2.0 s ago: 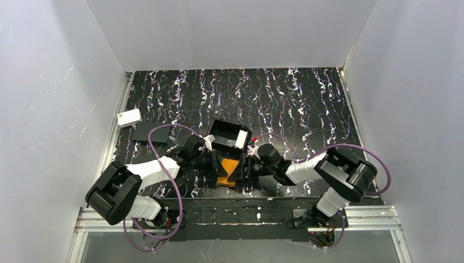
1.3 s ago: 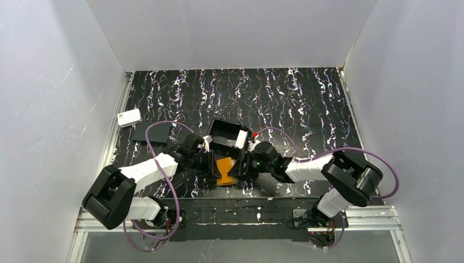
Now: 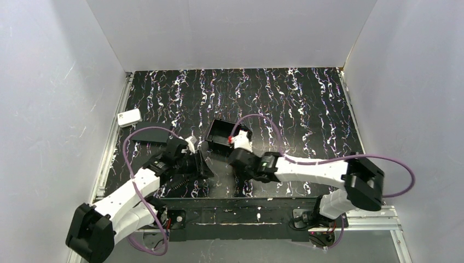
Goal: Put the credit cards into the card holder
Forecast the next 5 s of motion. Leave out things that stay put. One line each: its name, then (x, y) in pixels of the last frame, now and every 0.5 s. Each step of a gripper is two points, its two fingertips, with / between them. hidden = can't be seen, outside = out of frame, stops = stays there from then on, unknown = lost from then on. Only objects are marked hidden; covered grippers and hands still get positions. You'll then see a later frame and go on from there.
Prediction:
robot's left gripper: (208, 176)/(213, 175) (197, 176)/(203, 172) (205, 178)/(211, 173) (215, 177)/(220, 173) (216, 184)/(226, 182) (213, 179)/(225, 184) (222, 179)/(232, 186) (224, 189)/(228, 192) (225, 190)/(231, 194) (220, 165)/(222, 164) (224, 178)/(225, 178)
robot's right gripper: (243, 171)/(247, 169) (233, 181)/(240, 173) (225, 187)/(237, 177) (224, 180)/(226, 178) (232, 179)/(232, 179) stops

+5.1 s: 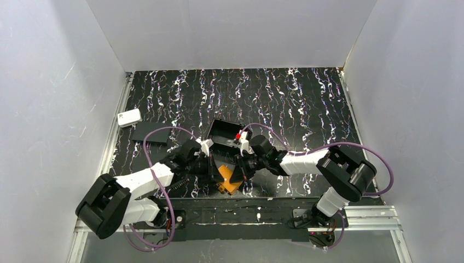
robot's right gripper: (230, 180)/(230, 180) (228, 179)/(232, 177) (224, 183)/(225, 182) (223, 184)/(224, 183) (223, 186)/(223, 186) (223, 186)/(223, 186) (222, 183)/(222, 183) (225, 178)/(225, 178) (226, 177)/(226, 177) (227, 175)/(227, 175) (230, 171)/(230, 171)

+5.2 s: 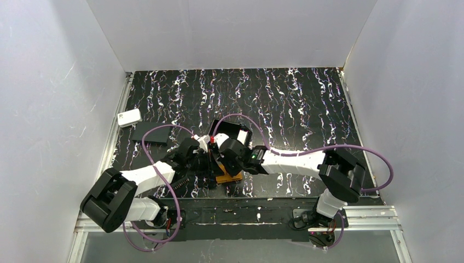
robot's left gripper: (223, 174)/(223, 174) (223, 174)/(224, 174) (222, 176)/(225, 175) (219, 169)/(224, 169) (221, 178)/(224, 177) (213, 180)/(220, 179) (216, 171)/(217, 170) (218, 168)/(219, 167) stops
robot's right gripper: (227, 169)/(227, 169) (225, 166)/(225, 166) (225, 158)/(233, 154) (241, 179)/(245, 179) (231, 168)/(234, 167) (225, 165)/(236, 160) (224, 169)/(231, 166) (225, 168)/(228, 166) (227, 166)/(227, 166) (226, 168)/(226, 168) (222, 168)/(222, 168)

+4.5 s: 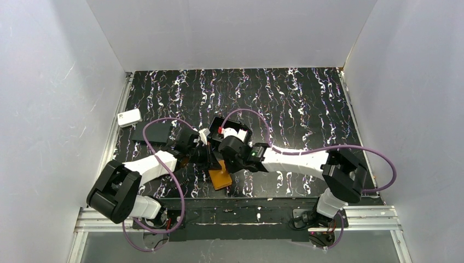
robot's left gripper: (221, 167)/(221, 167) (221, 167)/(221, 167) (221, 167)/(221, 167) (220, 167)/(220, 167) (219, 168)/(219, 168) (218, 168)/(219, 168) (218, 168)/(219, 168) (218, 168)/(219, 168) (217, 168)/(218, 168) (216, 168)/(217, 167) (211, 158)/(218, 156)
robot's right gripper: (227, 167)/(227, 167) (223, 168)/(223, 168) (221, 169)/(221, 169) (220, 169)/(220, 169) (219, 170)/(219, 170) (218, 170)/(218, 170) (218, 171)/(218, 171) (219, 172)/(219, 172) (218, 173)/(218, 173) (218, 173)/(218, 173) (219, 168)/(230, 160)

